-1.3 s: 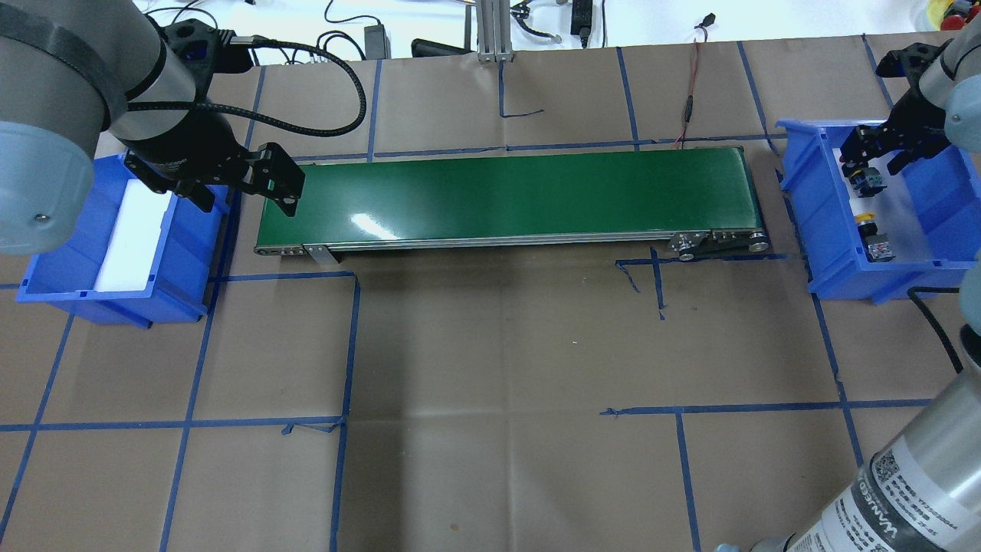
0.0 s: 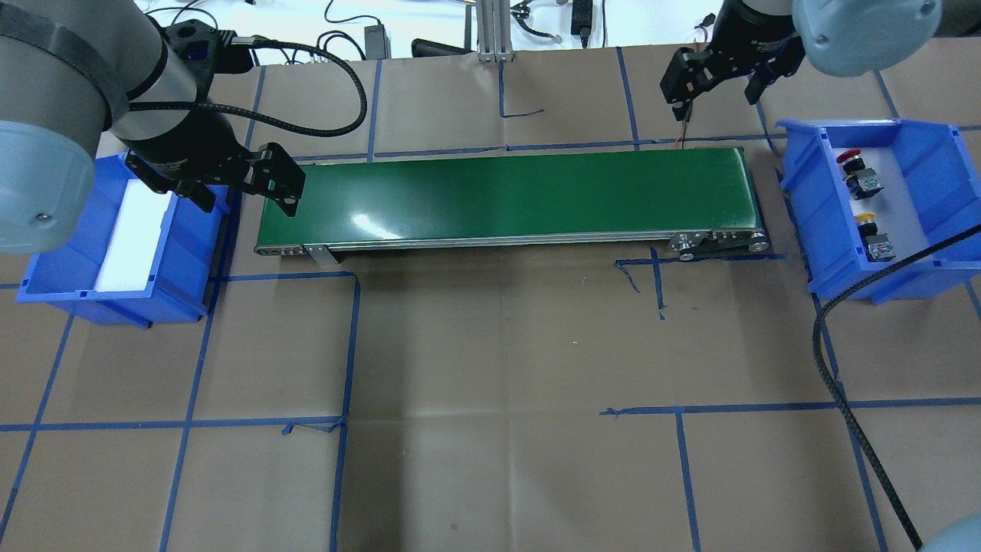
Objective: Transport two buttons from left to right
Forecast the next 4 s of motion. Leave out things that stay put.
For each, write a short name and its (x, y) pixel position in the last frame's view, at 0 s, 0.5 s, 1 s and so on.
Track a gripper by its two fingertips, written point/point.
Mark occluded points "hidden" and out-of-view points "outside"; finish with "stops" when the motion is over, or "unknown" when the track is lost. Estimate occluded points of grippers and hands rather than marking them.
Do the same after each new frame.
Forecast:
robot's right gripper: (684, 113)/(751, 98) (648, 167)/(726, 161) (668, 215)/(754, 209) (672, 215)/(760, 209) (673, 215)/(758, 210) (669, 218)/(753, 213) stops

